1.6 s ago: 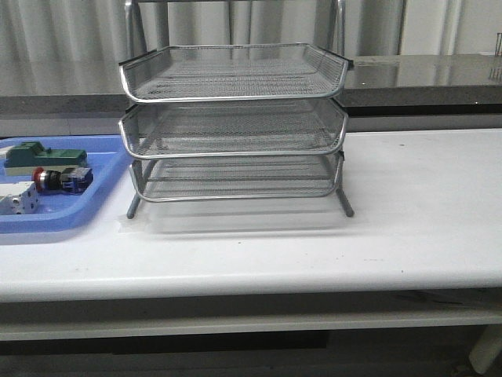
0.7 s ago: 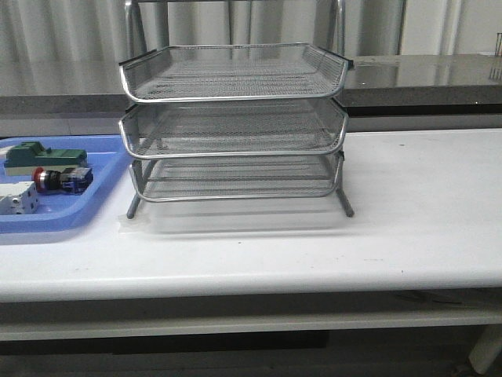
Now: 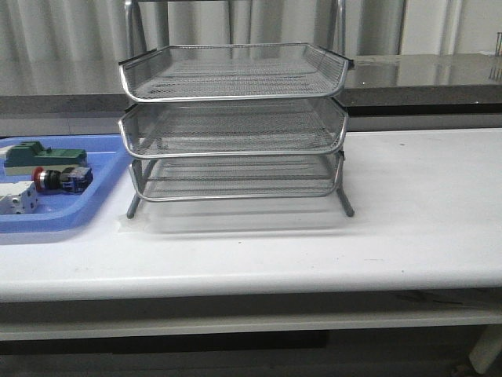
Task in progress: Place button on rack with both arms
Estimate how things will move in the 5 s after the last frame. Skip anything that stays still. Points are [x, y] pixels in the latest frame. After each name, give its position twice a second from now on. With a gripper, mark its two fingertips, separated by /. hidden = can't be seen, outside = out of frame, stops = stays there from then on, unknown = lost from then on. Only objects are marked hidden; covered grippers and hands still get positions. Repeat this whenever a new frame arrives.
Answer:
silver mesh rack tray: [234, 128] [234, 128] [234, 128] [234, 128] [234, 128] [234, 128] [234, 128] [234, 128] [233, 128] [231, 138] [229, 150]
robot's right gripper: outside outside outside [457, 67]/outside [362, 123]/[397, 153] [317, 121]/[342, 151] [302, 136]/[326, 164] [302, 146]/[318, 165] [302, 144]/[313, 159] [301, 166]/[313, 182] [318, 189]/[332, 207]

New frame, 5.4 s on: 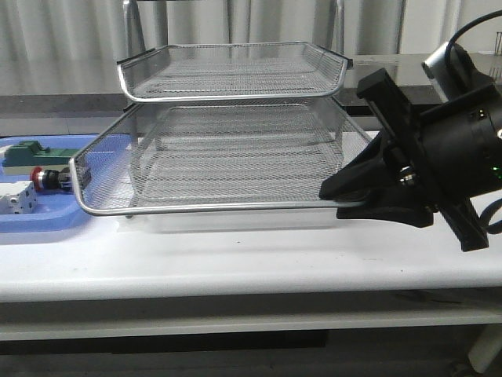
robot's right gripper: [324, 193]/[338, 211] [311, 183]/[341, 223] [319, 155]/[352, 196] [393, 193]/[439, 216] outside outside outside outside stops

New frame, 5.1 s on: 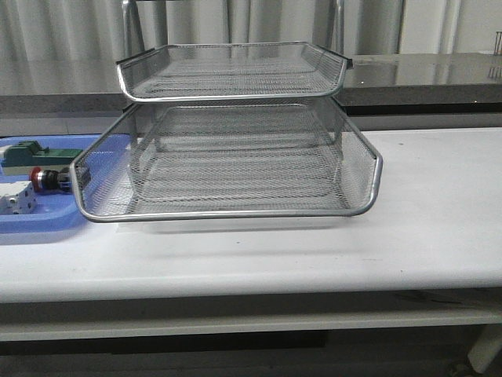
red push button switch: [63, 180] [63, 180] [63, 180] [63, 180] [63, 180] [63, 180] [62, 180] [59, 170] [52, 119] [34, 51] [60, 14]
robot's left gripper: outside outside outside [6, 98]/[32, 118] [51, 133]/[70, 152] [57, 163]/[74, 183] [58, 179]/[75, 198] [62, 172]/[71, 183] [53, 118]/[62, 127] [27, 34]/[40, 43] [33, 6]/[48, 11]

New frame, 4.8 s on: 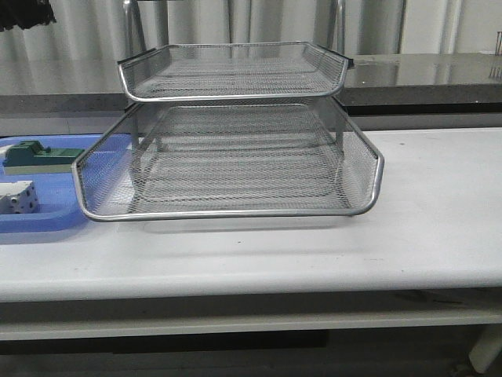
red push button switch: [20, 13] [118, 15] [233, 103] [237, 149] [241, 161] [243, 167] stops
robot's left gripper: [10, 11]/[26, 17] [130, 13]/[144, 17] [245, 103]/[258, 111] [248, 151]/[261, 160] [251, 154]/[266, 165] [245, 151]/[268, 166] [239, 73]/[269, 80] [55, 33]/[86, 36] outside outside outside

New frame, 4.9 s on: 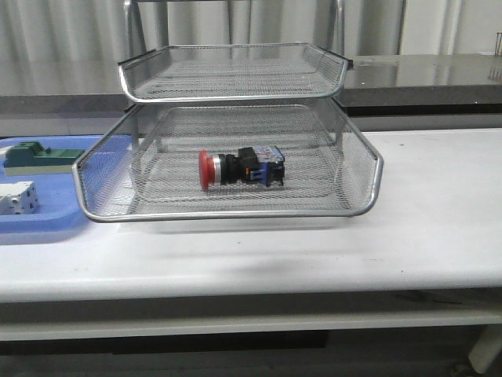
red push button switch: [242, 167] [242, 167] [242, 167] [242, 167] [242, 167] [242, 167] [242, 167] [242, 166] [244, 139] [244, 123] [243, 123]
silver mesh rack tray: [229, 159] [229, 159] [229, 159] [229, 159] [229, 159] [229, 159] [229, 159] [230, 157] [232, 137] [234, 126] [233, 125]
robot's right gripper: outside outside outside outside outside [405, 183]/[405, 183] [286, 263]/[286, 263] [247, 253]/[247, 253] [247, 200]/[247, 200] [264, 167]/[264, 167] [267, 179]/[267, 179]

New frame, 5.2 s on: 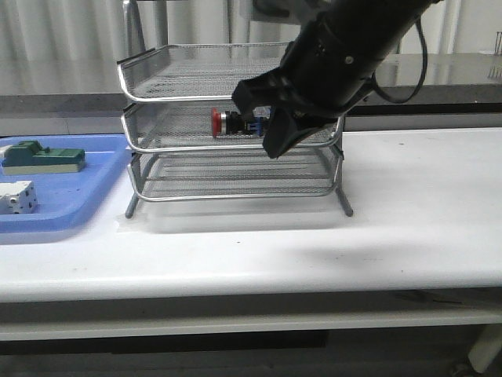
robot's right gripper: [270, 147]/[270, 147] [380, 116]/[380, 116] outside outside outside outside outside outside outside stops

